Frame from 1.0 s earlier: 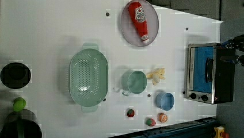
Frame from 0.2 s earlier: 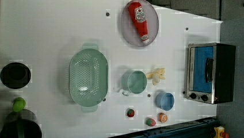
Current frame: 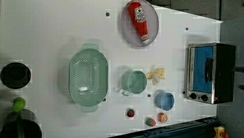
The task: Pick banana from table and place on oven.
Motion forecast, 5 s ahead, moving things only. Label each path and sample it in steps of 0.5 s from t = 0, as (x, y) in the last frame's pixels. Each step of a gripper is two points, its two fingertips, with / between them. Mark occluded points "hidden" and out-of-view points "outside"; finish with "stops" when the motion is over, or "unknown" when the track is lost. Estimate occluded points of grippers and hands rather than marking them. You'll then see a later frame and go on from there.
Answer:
peeled toy banana: (156, 76) (156, 76) (156, 76) (156, 77) (156, 76) (174, 75) (207, 75) (240, 75) (239, 76) (235, 84) (228, 74)
robot gripper: (233, 69)/(242, 83) (176, 67)/(186, 80) (162, 68)/(171, 79) (154, 71)/(163, 79) (151, 72)/(159, 77) outside outside outside (239, 70)/(243, 74) (232, 77)/(238, 80) (233, 69)/(235, 72)

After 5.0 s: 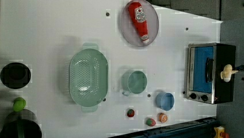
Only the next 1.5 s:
robot gripper: (233, 69)/(235, 71) (230, 65)/(235, 73) (227, 62)/(235, 76) (225, 61)/(235, 77)

